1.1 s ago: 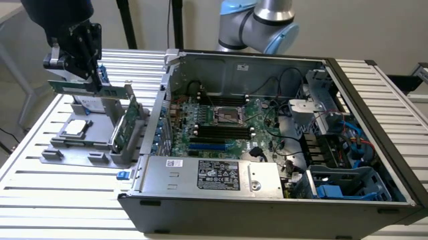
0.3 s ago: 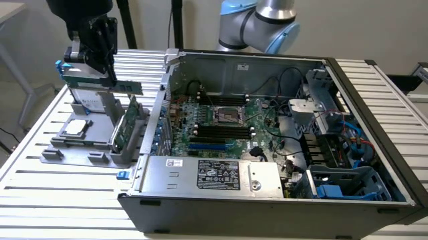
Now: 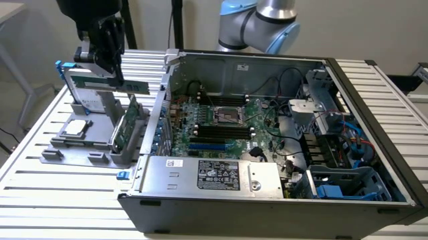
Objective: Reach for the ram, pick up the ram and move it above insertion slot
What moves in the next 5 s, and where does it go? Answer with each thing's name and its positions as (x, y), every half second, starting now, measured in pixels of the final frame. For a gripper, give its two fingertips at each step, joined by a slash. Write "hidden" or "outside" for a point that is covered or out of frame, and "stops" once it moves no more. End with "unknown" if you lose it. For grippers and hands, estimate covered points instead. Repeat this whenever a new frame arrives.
green RAM stick: (110, 85) (122, 83) (135, 83) (149, 82) (162, 82) (173, 81) (186, 81) (198, 80) (210, 80) (215, 78) (219, 75)
gripper: (121, 85)/(121, 86) (133, 84)/(133, 85) (145, 83)/(145, 84) (158, 82)/(158, 84) (171, 82)/(171, 83) (184, 82)/(184, 83) (196, 81)/(196, 82) (209, 81)/(209, 82) (220, 81)/(220, 82) (230, 80)/(230, 81) (234, 77)/(234, 79)

